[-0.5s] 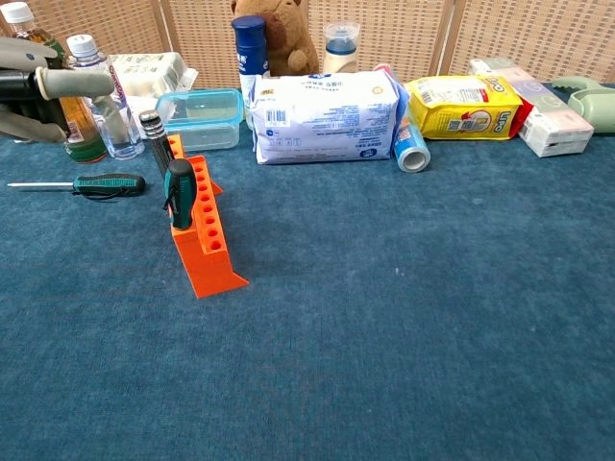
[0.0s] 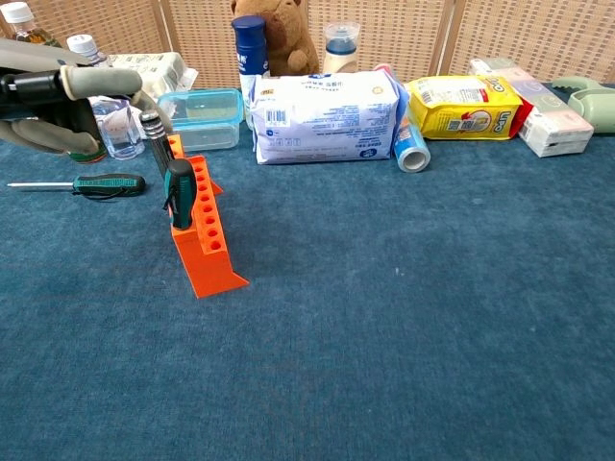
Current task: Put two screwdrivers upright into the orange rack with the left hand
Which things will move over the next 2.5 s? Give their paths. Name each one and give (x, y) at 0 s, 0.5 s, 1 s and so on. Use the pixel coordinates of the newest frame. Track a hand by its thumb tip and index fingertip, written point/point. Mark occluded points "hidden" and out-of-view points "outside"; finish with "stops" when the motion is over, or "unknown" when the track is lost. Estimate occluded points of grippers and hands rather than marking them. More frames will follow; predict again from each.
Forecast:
left robot hand: (140, 82)/(169, 131) (160, 87)/(189, 141) (160, 72)/(191, 127) outside outside outside

